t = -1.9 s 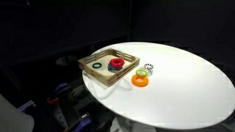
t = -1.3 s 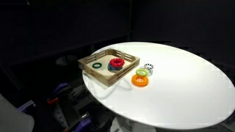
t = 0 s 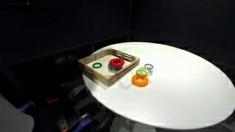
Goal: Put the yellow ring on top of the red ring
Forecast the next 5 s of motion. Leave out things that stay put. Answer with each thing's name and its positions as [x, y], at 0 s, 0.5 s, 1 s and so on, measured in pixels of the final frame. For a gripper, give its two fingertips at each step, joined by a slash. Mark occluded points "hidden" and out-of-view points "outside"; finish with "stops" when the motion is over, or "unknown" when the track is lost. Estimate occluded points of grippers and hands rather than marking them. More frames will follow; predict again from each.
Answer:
gripper: outside outside [114, 12]/[105, 11] [117, 24]/[108, 21] [117, 24]/[109, 21] [127, 24]/[119, 20] [135, 33]/[129, 28] [143, 46]/[137, 40] [148, 57]/[141, 50] [151, 65]/[143, 58] [148, 70]/[140, 63]

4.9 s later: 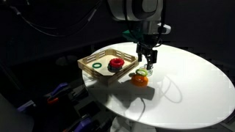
gripper: [148, 69]/[140, 62] [146, 74]/[138, 67] [144, 77]/[137, 69] [144, 78]/[136, 70] [144, 77]/[136, 70] [145, 75]/[137, 68] [144, 75]/[136, 68] [144, 75]/[136, 68] [144, 76]/[136, 69] stops

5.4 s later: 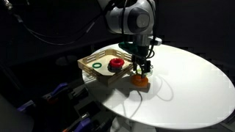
yellow ring: [142, 73] [143, 73] [144, 70] [145, 61] [141, 54] [131, 55] [123, 57] [119, 59] [118, 59] [120, 64] [119, 66]
gripper: [143, 78]/[135, 71] [141, 78]/[136, 73] [143, 76]/[137, 71] [145, 65]/[140, 61] [141, 58]/[136, 54] [131, 59]/[126, 56] [122, 61]/[117, 58] [118, 63]/[113, 60] [118, 64]/[113, 60] [119, 64]/[113, 59] [124, 58]/[117, 54]

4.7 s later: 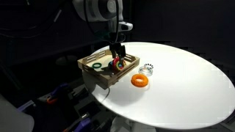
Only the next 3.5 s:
gripper: [121, 64]/[114, 59] [125, 54]/[118, 50] [128, 44]/[120, 42] [128, 33]/[117, 32] [129, 14]/[115, 14] outside outside outside

